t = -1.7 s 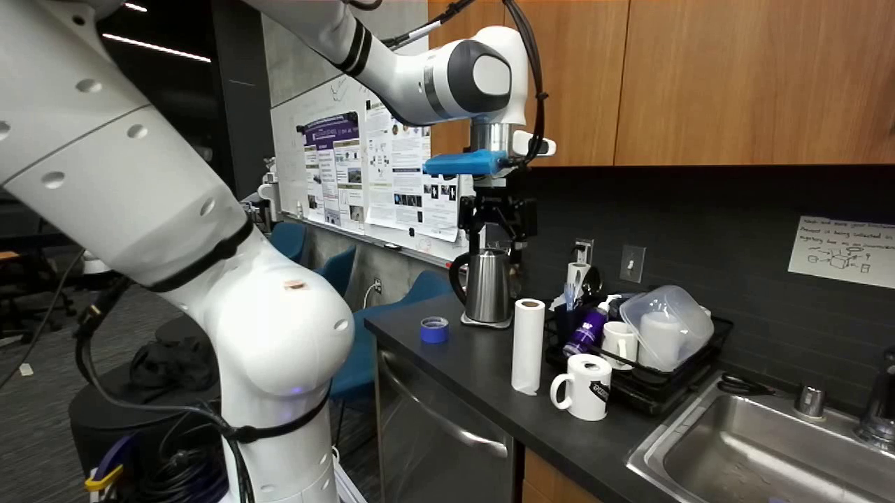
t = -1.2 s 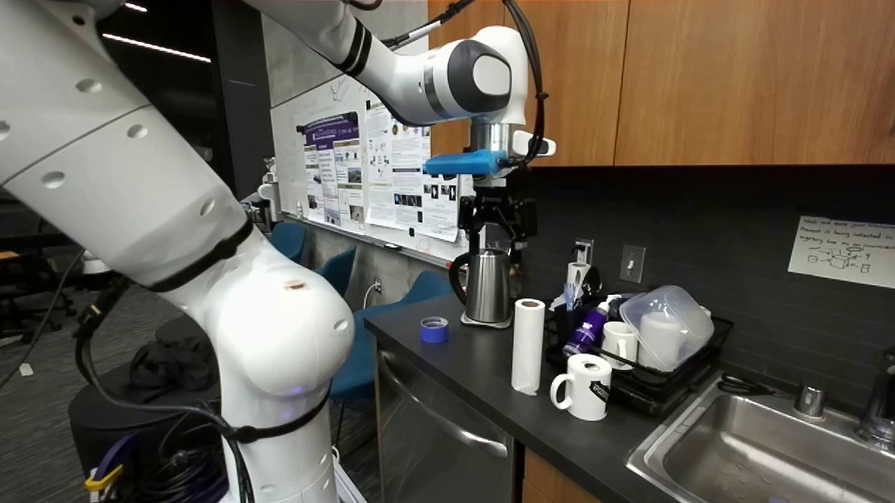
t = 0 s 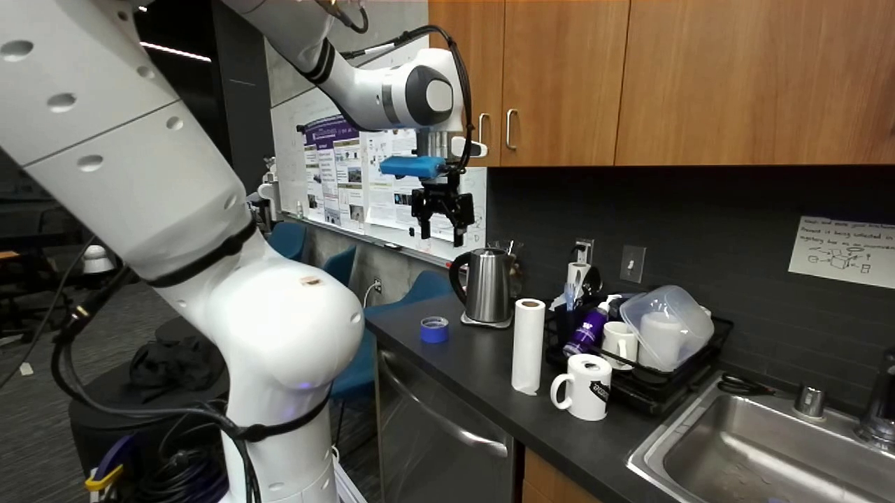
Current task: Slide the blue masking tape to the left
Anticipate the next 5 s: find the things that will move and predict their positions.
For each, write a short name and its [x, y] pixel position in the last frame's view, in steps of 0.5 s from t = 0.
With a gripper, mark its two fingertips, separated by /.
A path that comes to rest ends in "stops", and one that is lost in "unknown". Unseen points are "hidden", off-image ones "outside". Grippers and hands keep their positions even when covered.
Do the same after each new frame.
gripper: [457, 248]/[427, 241] [438, 250]/[408, 245] [426, 253]/[396, 248] [428, 270]/[399, 265] [434, 295]/[406, 291] [429, 276]/[403, 269] [420, 278]/[407, 275] [416, 287]/[416, 287] [426, 302]/[426, 302] [429, 310]/[429, 310] [433, 323]/[433, 323]

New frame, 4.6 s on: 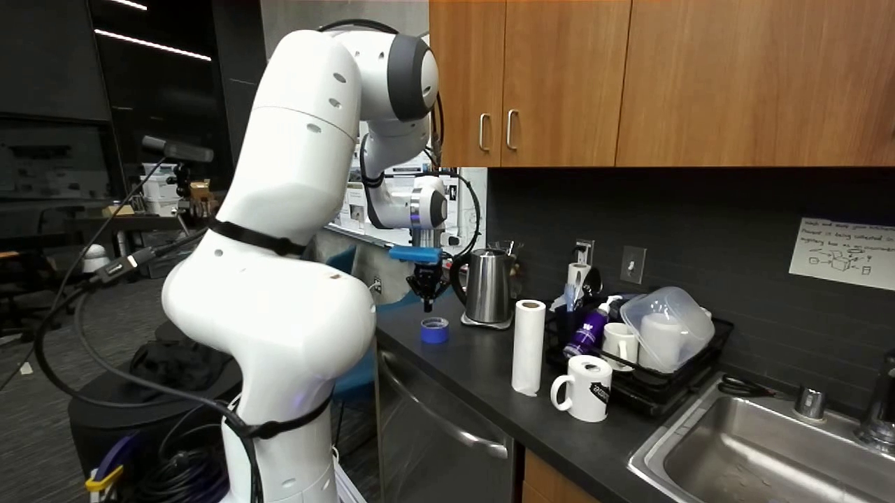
gripper: [429, 312]/[429, 312] [435, 326]/[435, 326] [446, 340]/[446, 340] [442, 340]/[441, 340] [432, 325]/[431, 325] [424, 318]/[424, 318] [437, 320]/[437, 320] [450, 326]/[450, 326] [449, 340]/[449, 340] [447, 342]/[446, 342] [430, 332]/[430, 332]

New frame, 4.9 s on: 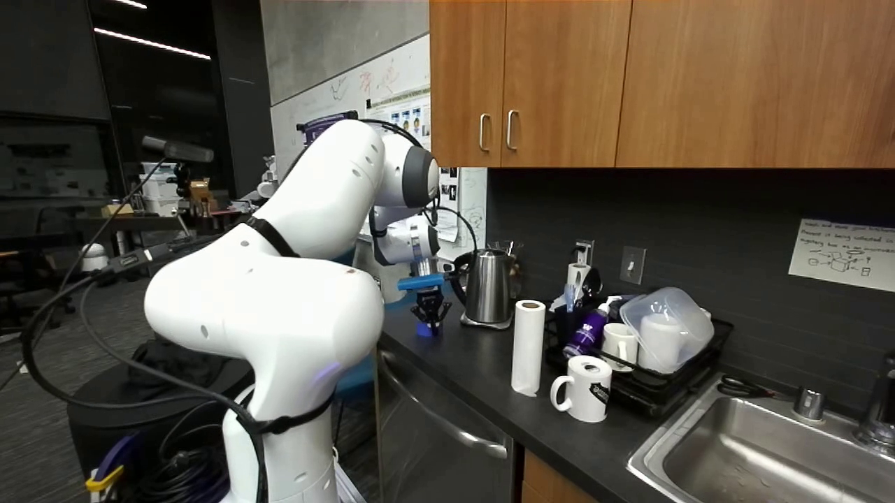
blue masking tape roll: [428, 324] [419, 320] [411, 314] stops
gripper: [437, 334]/[437, 334] [416, 327]/[416, 327] [420, 321]/[420, 321] [429, 304]/[429, 304] [435, 278]/[435, 278] [450, 250]/[449, 250] [461, 245]/[461, 245] [471, 250]/[471, 250] [471, 266]/[471, 266] [461, 284]/[459, 284] [464, 286]/[454, 285]

